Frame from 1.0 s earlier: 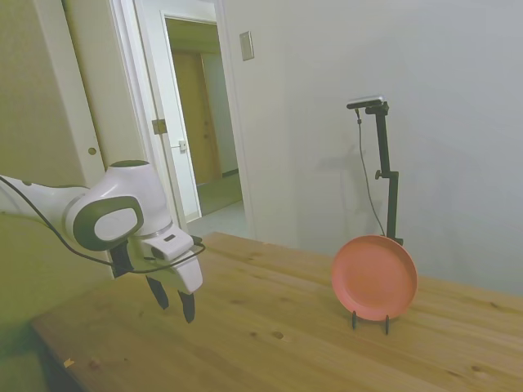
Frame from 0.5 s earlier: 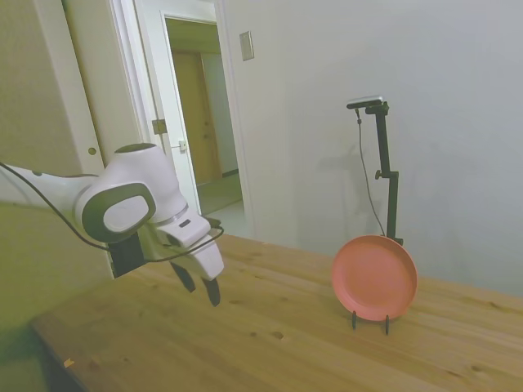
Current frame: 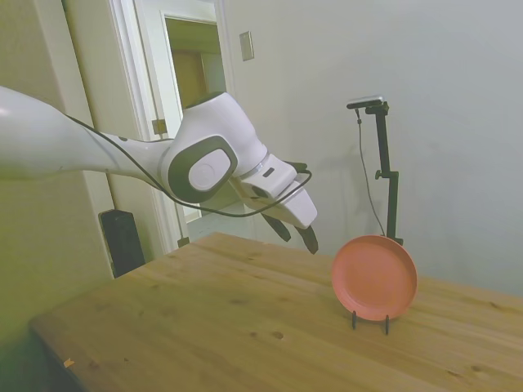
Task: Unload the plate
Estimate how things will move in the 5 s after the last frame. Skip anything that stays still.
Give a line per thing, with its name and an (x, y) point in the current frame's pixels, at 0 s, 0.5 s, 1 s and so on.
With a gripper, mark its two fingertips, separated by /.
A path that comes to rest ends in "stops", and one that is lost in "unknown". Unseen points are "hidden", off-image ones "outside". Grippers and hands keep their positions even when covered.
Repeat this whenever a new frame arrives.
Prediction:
pink plate: (374, 278) (374, 278) (374, 278) (374, 278) (375, 277) (378, 275) (382, 273) (355, 252) (329, 231) (316, 246) (313, 285)
black wire plate stand: (373, 294) (373, 294) (373, 294) (373, 294) (374, 293) (380, 291) (387, 288) (387, 292) (388, 296) stops
gripper: (306, 257)/(281, 245) (338, 243)/(313, 232) (370, 240)/(344, 229) (367, 248)/(342, 237) (364, 251)/(339, 240) (358, 250)/(345, 244) (354, 248)/(351, 247) (353, 238)/(353, 238) (319, 206)/(319, 206) (277, 230)/(277, 230) (290, 265)/(290, 265)

